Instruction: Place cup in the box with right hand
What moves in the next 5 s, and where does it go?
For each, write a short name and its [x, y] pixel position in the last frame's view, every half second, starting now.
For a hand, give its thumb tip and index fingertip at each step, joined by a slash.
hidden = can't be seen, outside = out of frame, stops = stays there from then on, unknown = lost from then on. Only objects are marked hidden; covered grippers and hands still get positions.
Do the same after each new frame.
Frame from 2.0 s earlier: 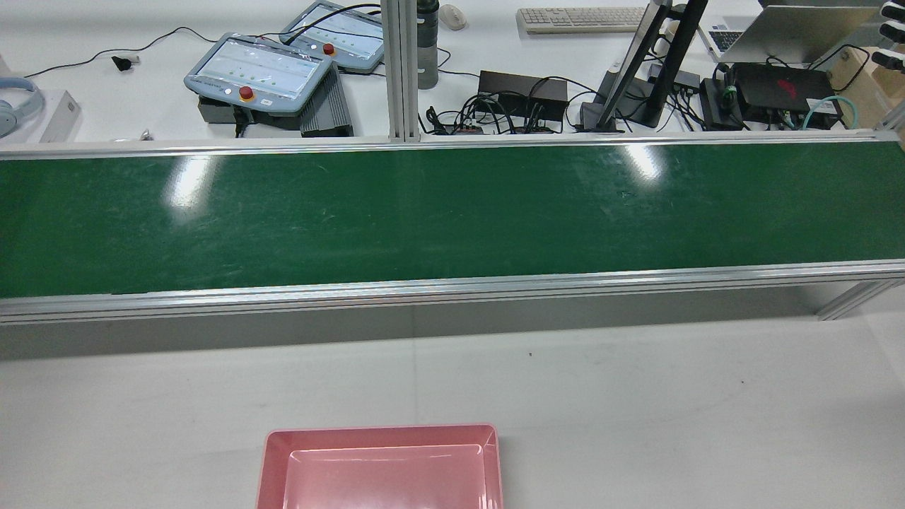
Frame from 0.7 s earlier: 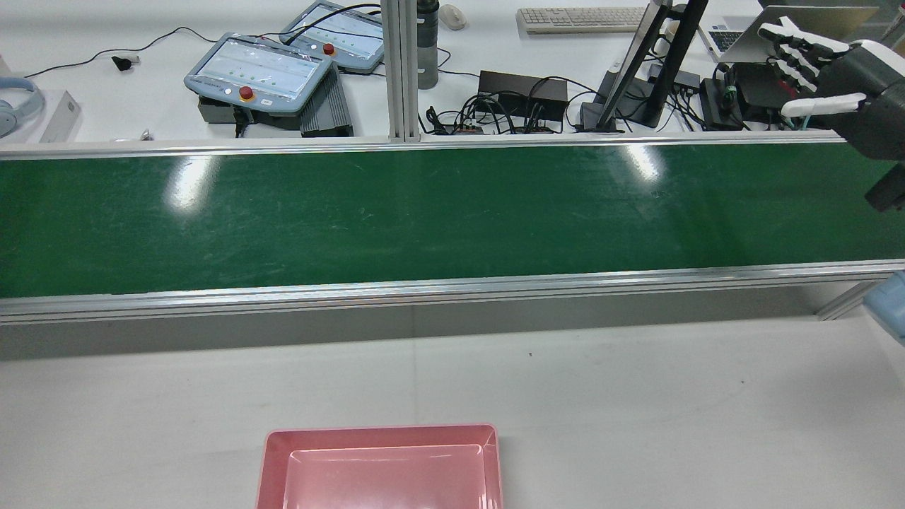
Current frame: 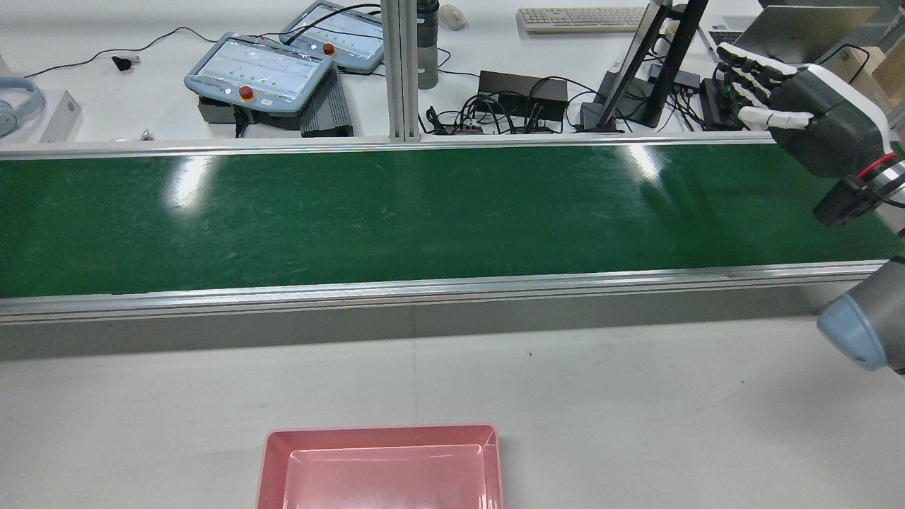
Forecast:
right robot hand: [740, 115]/[718, 48] [732, 132]/[702, 58] [727, 139]/[698, 61] [722, 145]/[693, 63] [718, 149]/[690, 65] [717, 148]/[690, 67] [714, 143]/[690, 71] [708, 126]/[689, 83] [706, 129]/[688, 85] [703, 128]/[684, 77] [695, 127]/[679, 81]

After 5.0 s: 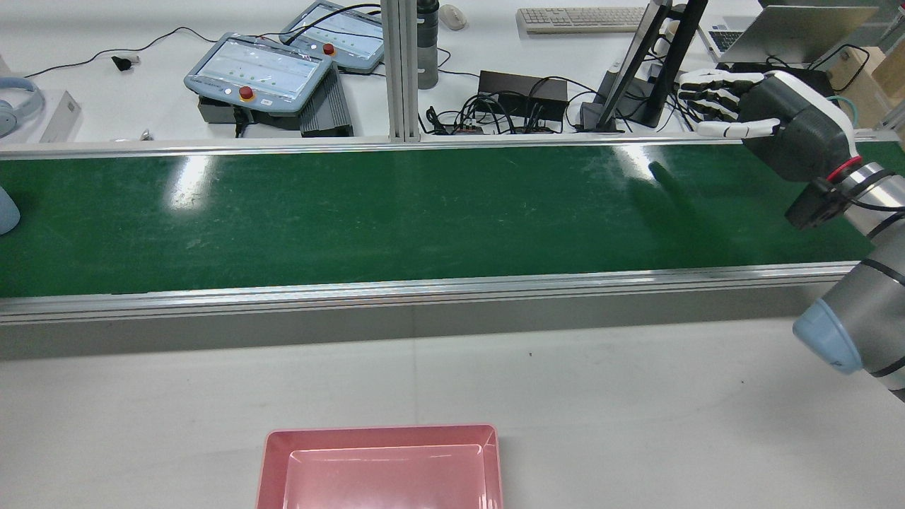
light blue plastic cup: [0, 195] [0, 195] [10, 194] [23, 193] [35, 192] [50, 192] [68, 191] [85, 190] [103, 190] [119, 189] [135, 188]
right robot hand: [696, 127]/[679, 81] [681, 120]/[680, 94] [677, 116]/[679, 94] [693, 124]/[681, 77] [708, 133]/[683, 61] [706, 134]/[679, 65] [703, 137]/[675, 69] [701, 141]/[670, 72] [699, 145]/[665, 75] [693, 143]/[663, 74] [687, 141]/[662, 74]

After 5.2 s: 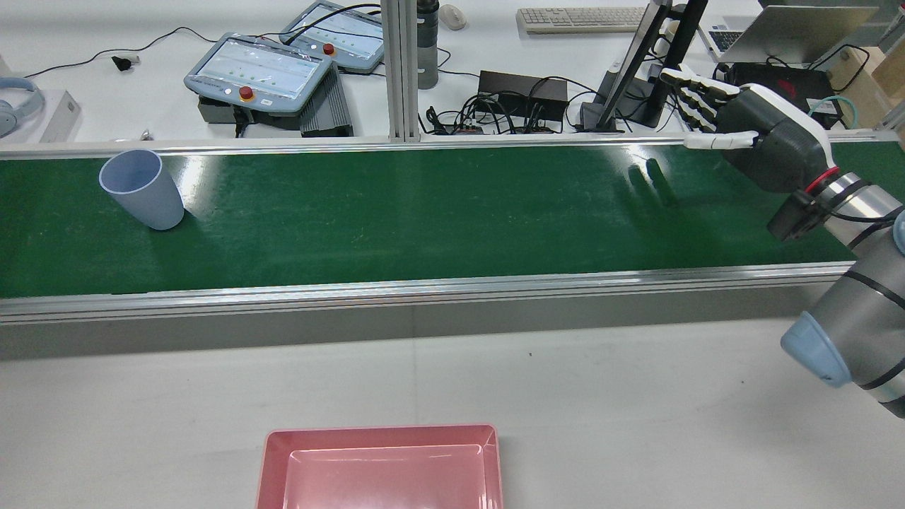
light blue plastic cup: [141, 188] [158, 188] [174, 187] [190, 187] [208, 187] [226, 185] [243, 185] [258, 185] [273, 185] [290, 184] [307, 184]
right robot hand: [684, 140]/[662, 73] [688, 157]/[662, 71] [681, 164]/[661, 72] [674, 158]/[658, 77] [680, 151]/[656, 78] [679, 146]/[657, 76] [683, 146]/[658, 78] [682, 150]/[655, 79] [681, 155]/[653, 81] [679, 161]/[651, 83] [678, 163]/[648, 84]

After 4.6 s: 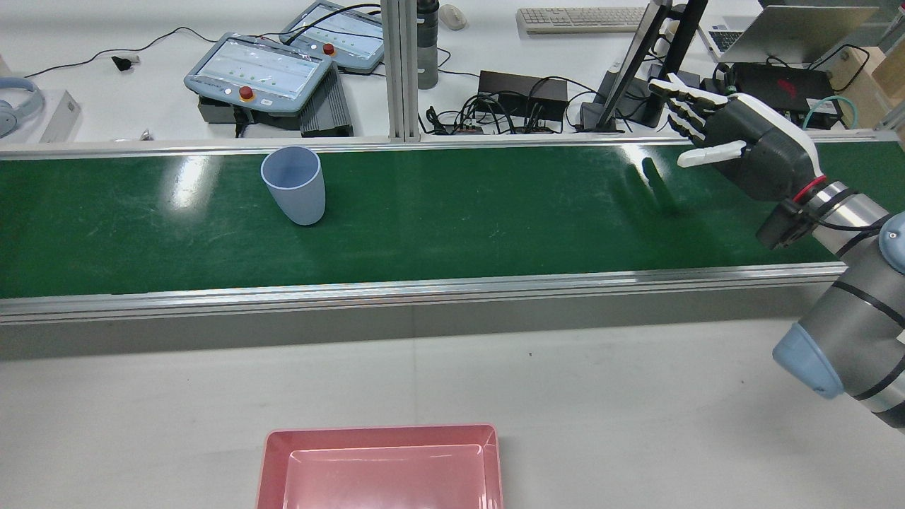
light blue plastic cup: [294, 184] [311, 184] [327, 182] [344, 182] [359, 182] [376, 181] [392, 181] [408, 181] [424, 180] [439, 180] [455, 180]
right robot hand: [679, 161]/[649, 83] [678, 164]/[648, 85] [684, 176]/[645, 89] [676, 168]/[645, 88] [671, 165]/[644, 88] [675, 173]/[642, 92] [671, 172]/[640, 93] [667, 171]/[639, 91] [665, 173]/[638, 93] [665, 177]/[635, 96] [666, 181]/[632, 98]

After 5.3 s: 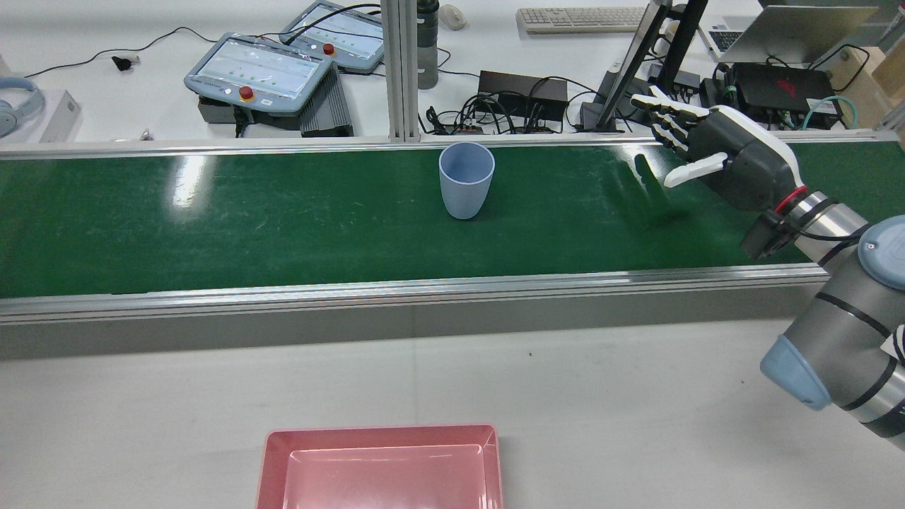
light blue plastic cup: [465, 180] [481, 178] [497, 178] [512, 178] [528, 177] [543, 177] [558, 177] [573, 176] [588, 176] [603, 176] [614, 175]
right robot hand: [666, 182]/[631, 98] [657, 176]/[629, 99] [643, 154]/[627, 92] [628, 168]/[612, 100] [638, 190]/[600, 108] [630, 194]/[594, 113] [617, 195]/[589, 118] [610, 198]/[585, 122] [607, 202]/[583, 125] [605, 207]/[580, 129] [597, 193]/[579, 132]

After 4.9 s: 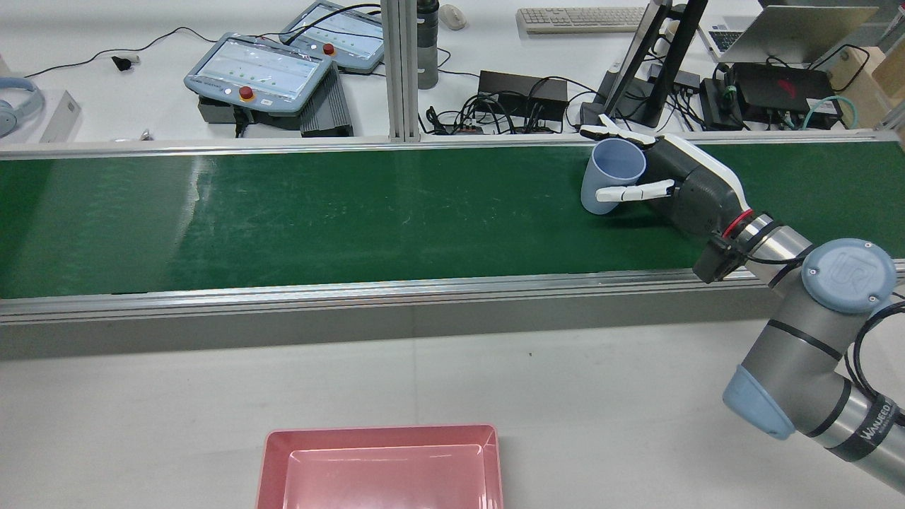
light blue plastic cup: [612, 175] [620, 173] [627, 163] [600, 169] [550, 214] [475, 369] [443, 473] [445, 490] [454, 494] [457, 471] [457, 471]
right robot hand: [597, 195]/[578, 130] [599, 189]/[581, 137] [596, 183]/[588, 140] [568, 198]/[554, 151] [522, 253]/[496, 204] [468, 414]/[420, 368] [459, 508]/[382, 471] [469, 508]/[366, 440] [467, 508]/[362, 446] [457, 492]/[386, 343] [608, 221]/[588, 129]

